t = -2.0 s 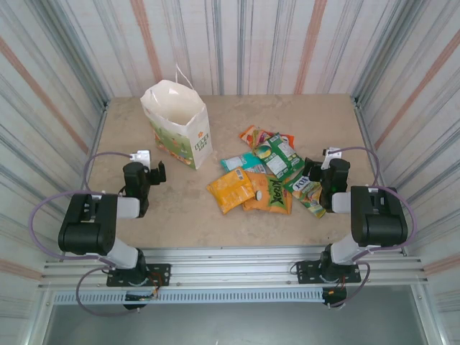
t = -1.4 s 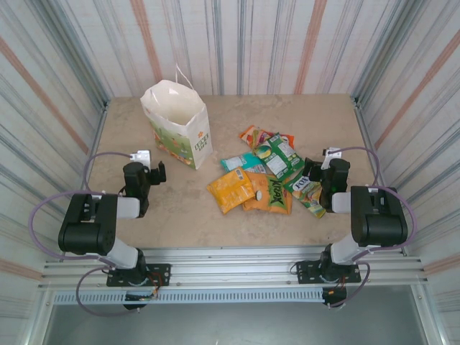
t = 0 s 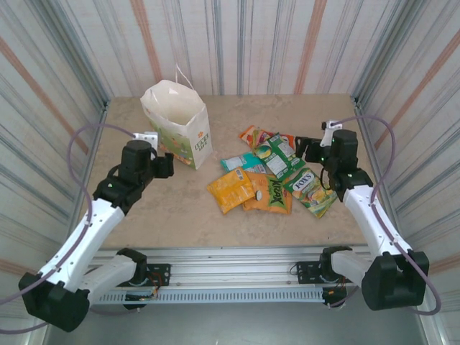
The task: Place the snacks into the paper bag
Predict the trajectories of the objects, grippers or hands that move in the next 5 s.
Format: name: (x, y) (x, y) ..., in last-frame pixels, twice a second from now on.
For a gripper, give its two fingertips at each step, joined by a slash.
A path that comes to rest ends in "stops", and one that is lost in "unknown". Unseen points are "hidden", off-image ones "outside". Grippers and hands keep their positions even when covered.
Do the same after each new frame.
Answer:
white paper bag: (178, 124) (178, 124) (178, 124) (178, 124) (178, 124) (178, 124) (180, 130) (184, 140) (182, 152) (180, 160) (180, 162)
robot's left gripper: (150, 155)/(171, 155) (173, 141)/(194, 146) (187, 116)/(208, 122) (184, 105)/(205, 113) (186, 111)/(202, 118) (196, 119)/(201, 121) (198, 125)/(198, 125) (193, 136)/(193, 137) (182, 156)/(182, 156) (179, 161)/(181, 173) (174, 153)/(189, 170)
robot's right gripper: (296, 139)/(321, 141) (274, 145)/(297, 145) (269, 142)/(292, 144) (268, 146)/(290, 147) (267, 150)/(290, 151) (267, 152)/(289, 153) (267, 152)/(290, 153) (261, 153)/(284, 152) (241, 155)/(262, 149) (223, 165)/(242, 157) (219, 162)/(239, 153)

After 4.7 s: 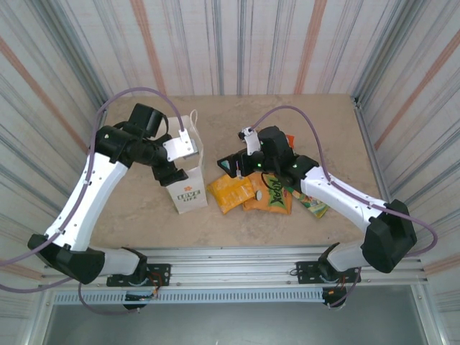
robot's left gripper: (178, 154)/(186, 178) (175, 143)/(194, 157) (145, 155)/(168, 157) (137, 165)/(159, 161) (150, 159)/(163, 157) (156, 152)/(157, 152) (162, 151)/(162, 151) (164, 151)/(164, 151) (166, 150)/(166, 150) stops
robot's right gripper: (219, 163)/(239, 155) (219, 161)/(239, 152) (219, 159)/(239, 151) (220, 160)/(241, 153) (221, 160)/(241, 153) (225, 159)/(246, 153) (247, 168)/(269, 168) (258, 191)/(278, 197) (260, 196)/(275, 205) (241, 198)/(252, 205) (242, 198)/(253, 207)

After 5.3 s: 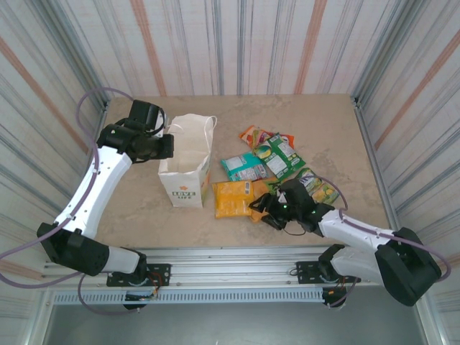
orange Krak chips bag: (270, 198) (272, 198) (267, 184) (266, 178) (267, 177) (266, 173) (255, 183) (265, 185) (276, 187) stops
yellow snack packet: (233, 199) (233, 200) (232, 192) (234, 188) (234, 193) (231, 210) stops
robot's right gripper: (251, 206)/(262, 218) (268, 203)/(280, 217) (269, 188)/(276, 196) (279, 185)/(279, 185) (282, 179)/(282, 179) (283, 167)/(283, 167) (265, 178)/(265, 178) (271, 175)/(278, 173) (281, 171)/(291, 174) (280, 186)/(290, 191) (282, 185)/(293, 190)

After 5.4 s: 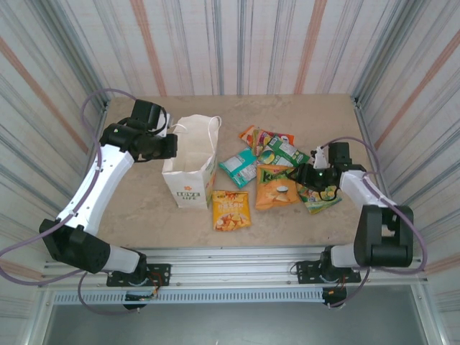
orange Krak chips bag: (277, 187) (277, 186) (282, 177) (288, 162) (289, 146) (283, 118) (256, 100) (216, 99) (221, 115) (222, 129) (209, 136)
robot's left gripper: (174, 150)/(174, 150) (175, 150)/(175, 150) (182, 148)/(182, 148) (176, 147)/(187, 146) (169, 141)/(186, 140) (174, 139)/(179, 139) (177, 138)/(178, 138) stops
robot's right gripper: (288, 176)/(300, 182) (280, 180)/(289, 184) (287, 172)/(287, 172) (294, 158)/(295, 158) (294, 150)/(294, 150) (292, 114)/(292, 114) (266, 100)/(266, 100) (226, 99)/(226, 99) (218, 114)/(218, 114) (225, 127)/(225, 127) (206, 136)/(206, 136)

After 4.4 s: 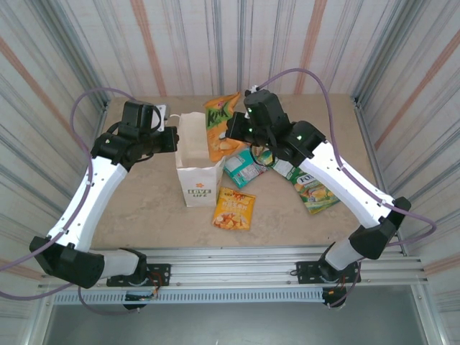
orange Krak chips bag: (224, 127) (211, 135) (210, 141) (211, 152) (210, 158) stops
robot's right gripper: (229, 124)/(229, 124) (209, 133)/(209, 133) (214, 141)/(215, 141) (206, 137)/(218, 139) (232, 133)/(244, 132) (282, 152)/(295, 155) (295, 150)/(306, 156) (289, 142)/(301, 147) (282, 157)/(294, 163) (286, 152)/(299, 154) (280, 156)/(290, 157)

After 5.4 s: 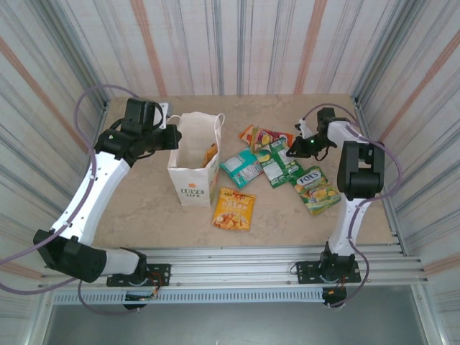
green snack packet with white labels: (278, 162) (281, 150) (285, 137) (273, 119) (258, 99) (237, 106) (215, 119) (206, 132) (203, 149) (195, 163) (192, 162)
robot's left gripper: (177, 136)/(181, 136) (171, 136)/(185, 135) (168, 135)/(182, 134) (166, 137)/(178, 136) (169, 143)/(174, 143) (171, 144)/(171, 144) (171, 143)/(172, 143) stops
robot's right gripper: (287, 155)/(289, 155) (293, 142)/(293, 142) (291, 130)/(292, 130) (285, 118)/(285, 118) (270, 93)/(270, 93) (235, 87)/(235, 87) (206, 109)/(206, 109) (213, 128)/(213, 128) (209, 135)/(209, 135) (204, 132)/(211, 136) (247, 123)/(255, 127)

